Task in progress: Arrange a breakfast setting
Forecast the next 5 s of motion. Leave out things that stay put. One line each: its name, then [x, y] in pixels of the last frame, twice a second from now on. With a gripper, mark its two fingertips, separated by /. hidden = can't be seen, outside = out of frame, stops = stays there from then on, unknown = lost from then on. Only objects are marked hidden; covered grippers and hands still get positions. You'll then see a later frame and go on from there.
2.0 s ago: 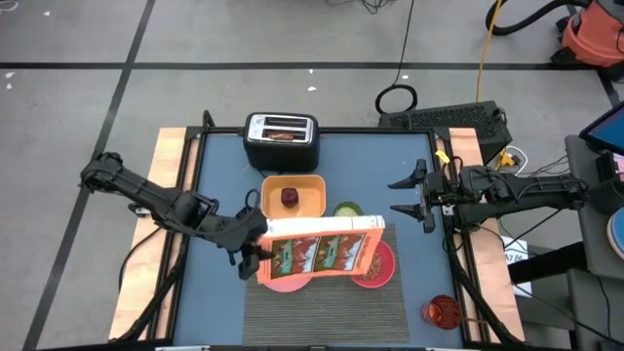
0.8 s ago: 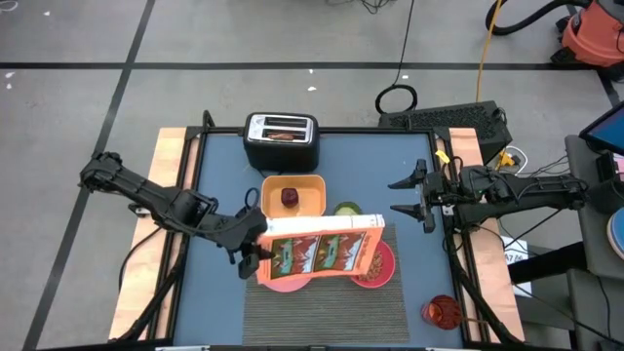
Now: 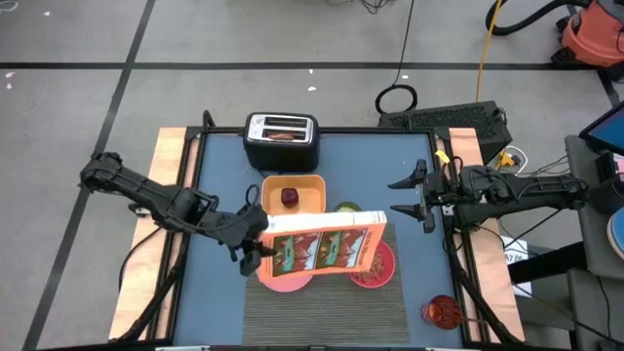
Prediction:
orange cereal box: [321, 246] [318, 247] [317, 247] [319, 246] [318, 247] [319, 246] [320, 248] [318, 245] [316, 227] [318, 201] [324, 168]
robot's left gripper: [275, 243]/[277, 254] [273, 244]/[274, 255] [273, 242]/[275, 253] [274, 242]/[276, 253] [273, 242]/[275, 253] [275, 241]/[277, 252] [273, 244]/[275, 256] [273, 244]/[275, 256] [274, 236]/[274, 249] [273, 206]/[274, 221] [280, 181]/[282, 197]
robot's right gripper: [391, 207]/[389, 188] [391, 207]/[389, 188] [391, 207]/[389, 188] [391, 207]/[389, 188] [391, 207]/[389, 188] [391, 207]/[389, 188] [391, 207]/[389, 188] [391, 207]/[389, 188] [391, 207]/[389, 188] [388, 207]/[387, 188] [368, 204]/[367, 185]

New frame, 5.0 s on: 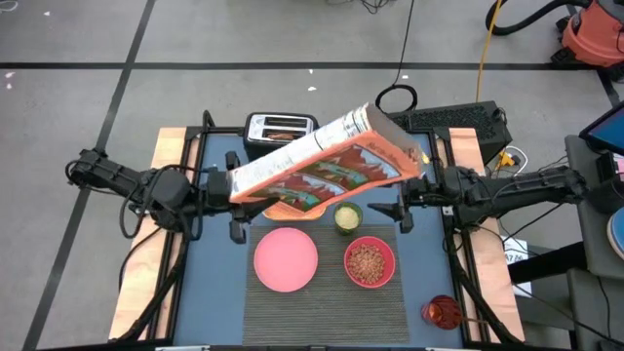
orange cereal box: [324, 168] [333, 164] [341, 167] [352, 173] [359, 175] [360, 174] [360, 173] [360, 173] [360, 168] [362, 146] [371, 127]
robot's left gripper: [280, 181]/[282, 197] [288, 177]/[291, 193] [294, 180]/[297, 196] [308, 187]/[310, 203] [315, 189]/[318, 204] [315, 189]/[318, 204] [315, 189]/[318, 204] [315, 187]/[318, 201] [312, 182]/[319, 209] [288, 192]/[294, 217] [277, 199]/[284, 222]
robot's right gripper: [368, 204]/[367, 185] [352, 202]/[351, 182] [349, 208]/[344, 188] [349, 210]/[343, 189] [353, 209]/[347, 190] [352, 204]/[349, 194] [352, 204]/[348, 194] [352, 204]/[348, 193] [352, 202]/[349, 191] [355, 173]/[355, 163] [371, 155]/[373, 146]

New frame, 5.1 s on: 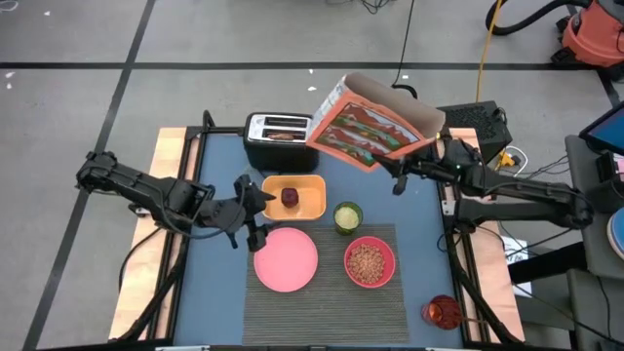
orange cereal box: [372, 124] [367, 123] [371, 124] [377, 136] [377, 143] stops
robot's right gripper: [373, 153]/[376, 145] [376, 150]/[379, 143] [380, 149]/[385, 143] [381, 161]/[386, 155] [384, 171]/[389, 165] [385, 172]/[389, 166] [384, 176]/[391, 167] [382, 178]/[393, 165] stops

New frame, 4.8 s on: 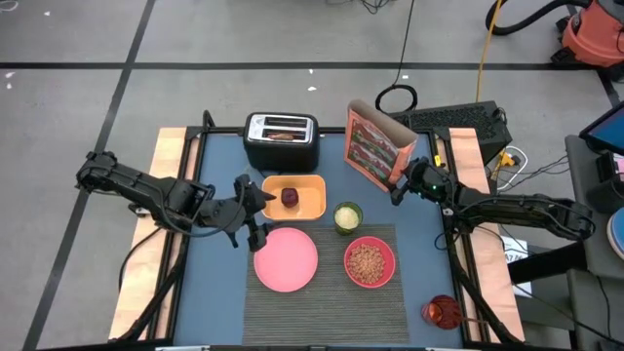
robot's left gripper: [277, 199]/[284, 222] [277, 199]/[284, 222] [277, 199]/[285, 221] [277, 199]/[285, 221] [276, 199]/[285, 221] [276, 199]/[285, 221] [276, 199]/[285, 221] [276, 199]/[285, 221] [276, 199]/[285, 221] [278, 199]/[286, 221] [288, 164]/[300, 184]
robot's right gripper: [382, 180]/[396, 163] [381, 179]/[396, 163] [379, 172]/[393, 155] [383, 166]/[399, 149] [386, 161]/[403, 144] [391, 157]/[408, 141] [398, 150]/[416, 133] [407, 147]/[423, 128] [419, 150]/[430, 128] [425, 170]/[425, 142] [426, 185]/[415, 158]

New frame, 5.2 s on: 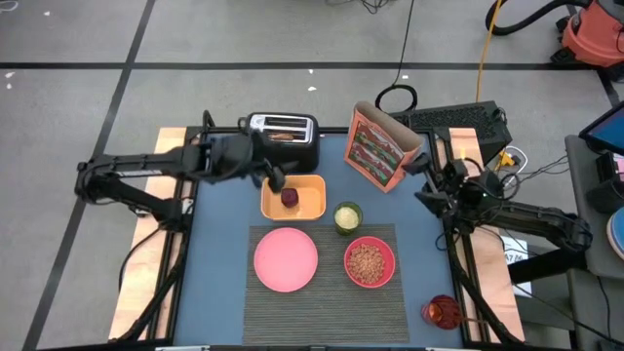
robot's left gripper: [286, 145]/[298, 163] [284, 130]/[294, 150] [277, 126]/[285, 144] [275, 128]/[281, 140] [279, 131]/[285, 142] [280, 133]/[284, 140] stops
robot's right gripper: [415, 191]/[403, 166] [400, 211]/[384, 189] [384, 223]/[372, 203] [384, 228]/[371, 208] stops

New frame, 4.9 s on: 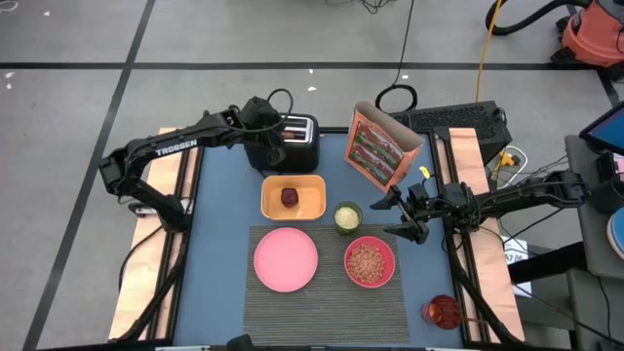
slice of brown toast: [281, 138] [279, 134] [276, 131] [284, 166] [285, 219] [286, 257] [286, 272] [287, 270] [287, 266] stops
robot's left gripper: [282, 137]/[282, 137] [277, 128]/[277, 128] [270, 124]/[270, 124] [276, 159]/[276, 159] [280, 209]/[280, 209] [286, 257]/[286, 257] [288, 268]/[288, 268] [290, 261]/[290, 261] [288, 253]/[288, 253] [288, 246]/[289, 250] [287, 244]/[289, 253]

